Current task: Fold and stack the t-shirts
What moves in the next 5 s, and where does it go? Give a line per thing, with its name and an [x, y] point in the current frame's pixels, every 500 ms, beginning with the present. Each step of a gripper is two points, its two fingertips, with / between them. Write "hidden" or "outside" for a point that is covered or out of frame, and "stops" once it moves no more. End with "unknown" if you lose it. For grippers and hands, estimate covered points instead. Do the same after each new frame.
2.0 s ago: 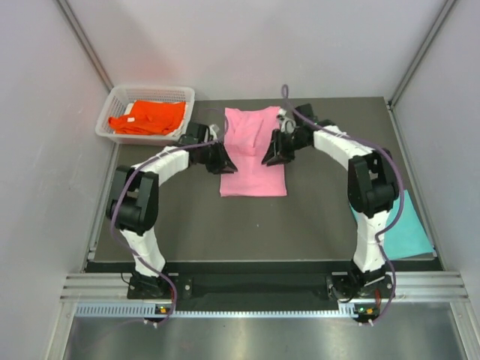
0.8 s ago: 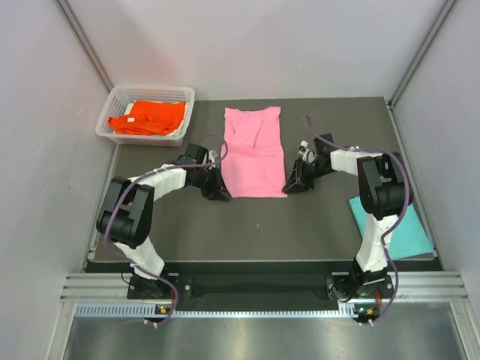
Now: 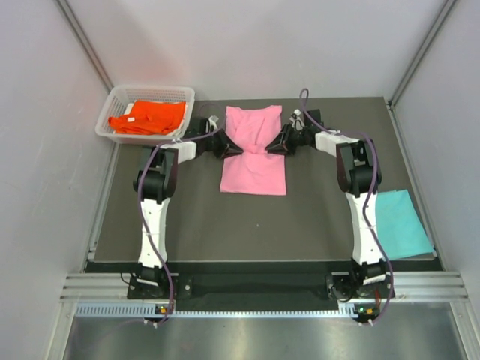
pink t-shirt: [253, 151] [253, 150] [253, 150] [253, 150] [253, 150] [253, 150] [253, 150] [252, 168] [252, 188] [251, 172] [248, 163]
robot's left gripper: [241, 152]/[242, 151] [232, 155]/[234, 153] [216, 175]/[222, 169] [224, 193]/[230, 182] [221, 197]/[225, 186] [222, 195]/[224, 189] [224, 193]/[224, 193] [223, 214]/[223, 214] [221, 234]/[221, 234] [219, 171]/[219, 171] [221, 137]/[221, 137]
robot's right gripper: [266, 149]/[268, 152] [280, 131]/[282, 134] [294, 158]/[306, 167] [284, 200]/[291, 209] [281, 190]/[285, 198] [279, 189]/[282, 194] [283, 193]/[283, 193] [287, 210]/[287, 210] [289, 231]/[289, 232] [284, 175]/[285, 175] [274, 141]/[274, 141]

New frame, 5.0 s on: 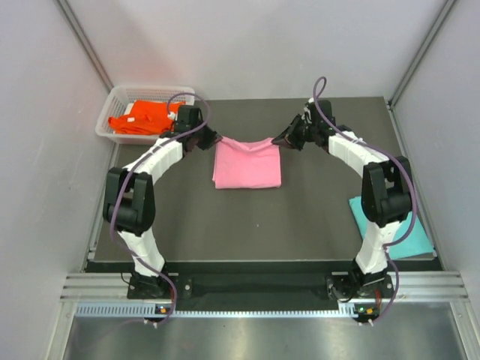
robot's left gripper: [220, 138]/[220, 138] [223, 132]/[223, 132] [224, 132]/[224, 132] [225, 128]/[226, 126] [226, 116]/[228, 114] [249, 158]/[250, 158] [244, 157]/[245, 157] [236, 160]/[237, 160] [234, 172]/[234, 171] [232, 161]/[232, 160] [246, 164]/[247, 164]
robot's right gripper: [274, 142]/[274, 142] [275, 139]/[275, 139] [273, 136]/[273, 136] [277, 134]/[278, 136] [286, 124]/[294, 131] [256, 141]/[257, 144] [266, 129]/[268, 133] [247, 159]/[249, 162] [257, 156]/[259, 159] [252, 173]/[254, 176] [278, 155]/[283, 161]

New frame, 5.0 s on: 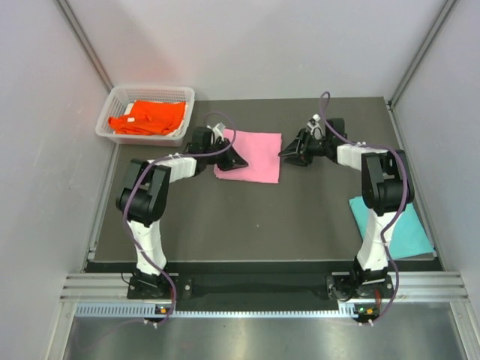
pink t-shirt: [248, 156] [248, 156] [248, 156] [248, 156] [248, 156] [248, 156] [248, 156] [248, 157] [245, 161] [263, 170] [312, 180]
robot's left gripper: [246, 164]/[247, 164] [233, 166]/[236, 164] [263, 190]/[270, 181] [264, 187]/[267, 176] [266, 179]/[266, 178] [264, 173]/[264, 173] [260, 172]/[260, 172] [259, 171]/[259, 171] [255, 174]/[255, 174] [256, 195]/[261, 188] [246, 216]/[253, 216]
robot's right gripper: [278, 155]/[283, 161] [283, 156]/[291, 164] [290, 156]/[302, 165] [295, 155]/[308, 165] [285, 153]/[299, 163] [269, 154]/[281, 165] [265, 156]/[277, 169] [261, 158]/[271, 173] [266, 157]/[271, 166] [286, 164]/[286, 164] [346, 171]/[347, 172]

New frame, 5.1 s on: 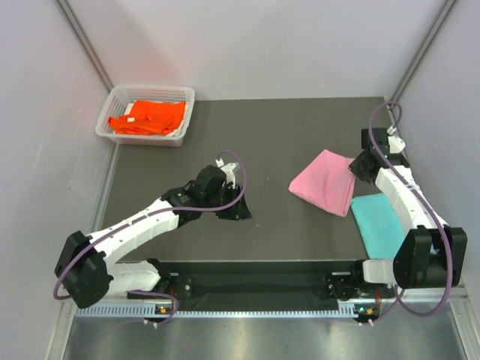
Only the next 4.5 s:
pink t-shirt: [325, 183] [358, 186] [375, 184] [381, 185] [383, 191] [385, 197] [386, 206] [393, 215] stops
robot's left gripper: [243, 215]/[251, 216] [242, 216]/[249, 217] [242, 217]/[249, 218] [240, 216]/[247, 217] [241, 217]/[248, 218] [242, 218]/[249, 218] [242, 218]/[249, 218] [239, 213]/[246, 213] [225, 216]/[231, 215] [219, 209]/[218, 208]
robot's right gripper: [358, 172]/[358, 173] [391, 170]/[392, 170] [406, 166]/[406, 167] [413, 165]/[414, 165] [420, 169]/[421, 170] [422, 187]/[422, 187] [418, 206]/[422, 212] [394, 171]/[420, 191] [285, 204]/[307, 213] [287, 213]/[296, 223]

